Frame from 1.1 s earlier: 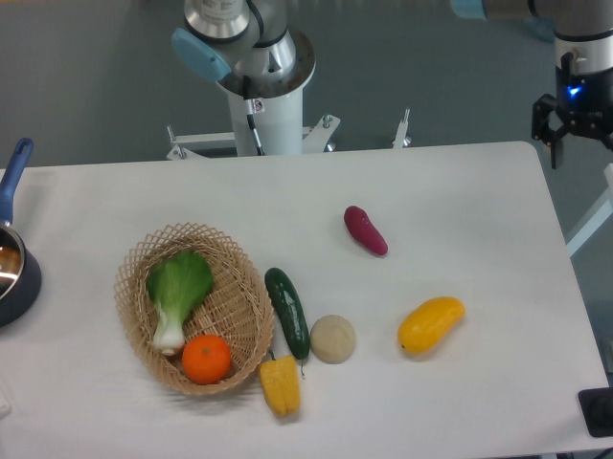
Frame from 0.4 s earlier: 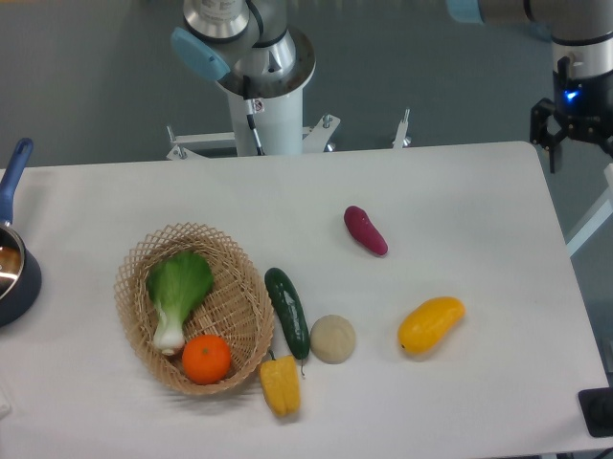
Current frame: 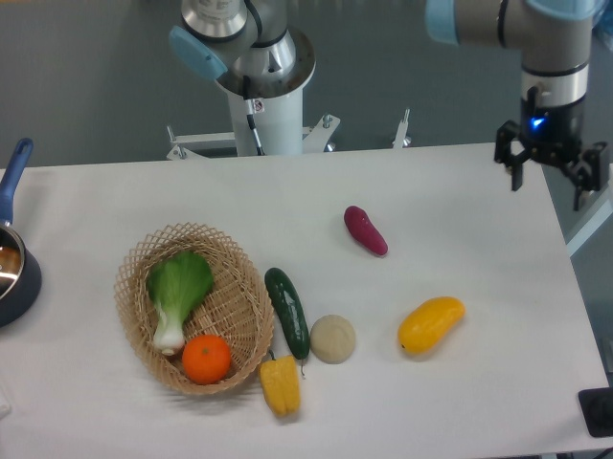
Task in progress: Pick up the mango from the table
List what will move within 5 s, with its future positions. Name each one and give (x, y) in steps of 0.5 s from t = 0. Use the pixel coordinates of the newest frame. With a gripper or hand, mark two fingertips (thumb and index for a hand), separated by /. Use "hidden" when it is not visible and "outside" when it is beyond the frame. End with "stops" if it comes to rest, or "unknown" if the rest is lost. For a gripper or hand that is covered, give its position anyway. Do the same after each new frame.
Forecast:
yellow mango: (431, 324) (431, 324) (431, 324) (431, 324) (431, 324) (431, 324) (430, 324) (429, 324) (445, 322) (478, 308) (511, 276)
wicker basket: (194, 308) (194, 308) (194, 308) (194, 308) (194, 308) (194, 308) (194, 308) (199, 319) (213, 332) (225, 314) (225, 314)
green bok choy: (178, 297) (178, 297) (178, 297) (178, 297) (178, 297) (178, 297) (178, 297) (189, 303) (219, 307) (233, 290) (233, 290)
orange fruit: (206, 359) (206, 359) (206, 359) (206, 359) (206, 359) (206, 359) (206, 359) (196, 368) (180, 373) (189, 348) (189, 348)
dark green cucumber: (288, 313) (288, 313) (288, 313) (288, 313) (288, 313) (288, 313) (288, 313) (291, 313) (302, 313) (313, 311) (313, 311)
round beige bun: (332, 339) (332, 339) (332, 339) (332, 339) (332, 339) (332, 339) (332, 339) (332, 339) (336, 339) (343, 338) (345, 331)
yellow bell pepper: (280, 385) (280, 385) (280, 385) (280, 385) (280, 385) (280, 385) (280, 385) (284, 395) (291, 414) (313, 399) (381, 353)
human hand: outside outside outside outside outside outside outside (182, 414)/(194, 400) (140, 408)/(151, 396) (187, 386)/(200, 376) (330, 361)/(348, 348)
gripper: (572, 207)/(515, 189) (530, 243)/(472, 226) (495, 293)/(441, 273) (490, 312)/(445, 282) (457, 325)/(417, 292) (452, 330)/(413, 297) (448, 336)/(409, 302) (435, 330)/(415, 313) (454, 329)/(439, 320) (483, 313)/(462, 305) (523, 276)/(498, 270)

